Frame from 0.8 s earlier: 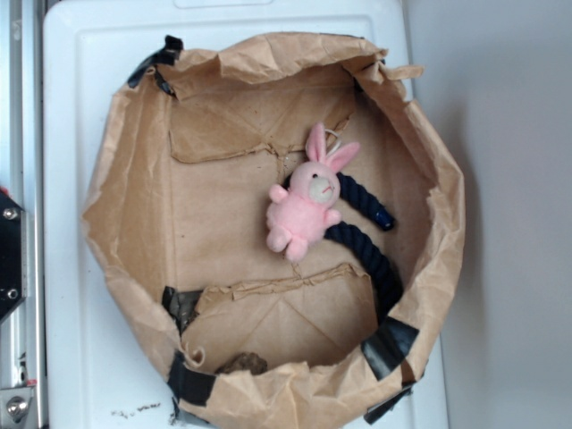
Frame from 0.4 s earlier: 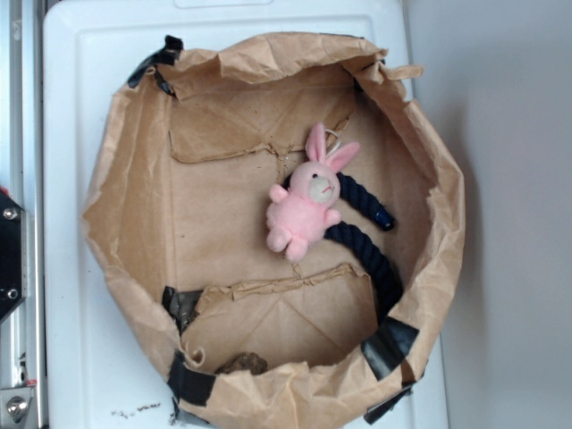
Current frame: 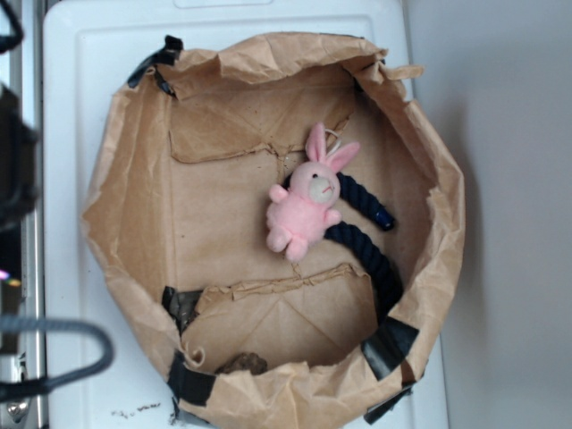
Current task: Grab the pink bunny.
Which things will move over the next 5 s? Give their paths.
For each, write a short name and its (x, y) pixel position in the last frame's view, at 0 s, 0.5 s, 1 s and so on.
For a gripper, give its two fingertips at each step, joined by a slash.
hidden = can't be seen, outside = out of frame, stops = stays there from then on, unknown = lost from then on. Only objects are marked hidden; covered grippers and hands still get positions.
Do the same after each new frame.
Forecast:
black robot gripper: outside (163, 183)/(154, 264) (225, 179)/(218, 259) (233, 178)/(227, 258) (261, 177)/(257, 254) (289, 175)/(287, 249) (304, 189)/(300, 265) (307, 186)/(302, 256) (296, 182)/(288, 249) (299, 180)/(282, 240) (309, 175)/(286, 229)

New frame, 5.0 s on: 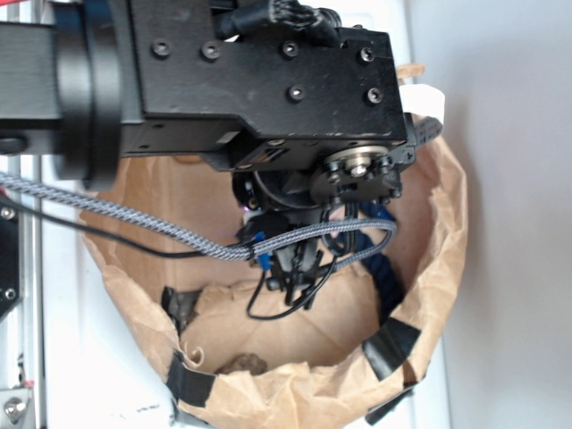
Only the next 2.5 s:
pink plush bunny: (307, 200) (311, 205) (317, 202) (313, 208) (296, 216) (282, 223)
black robot gripper: (309, 175)/(286, 229) (310, 175)/(314, 232) (324, 174)/(340, 228) (326, 178)/(341, 227) (319, 185)/(329, 231) (313, 190)/(320, 234)

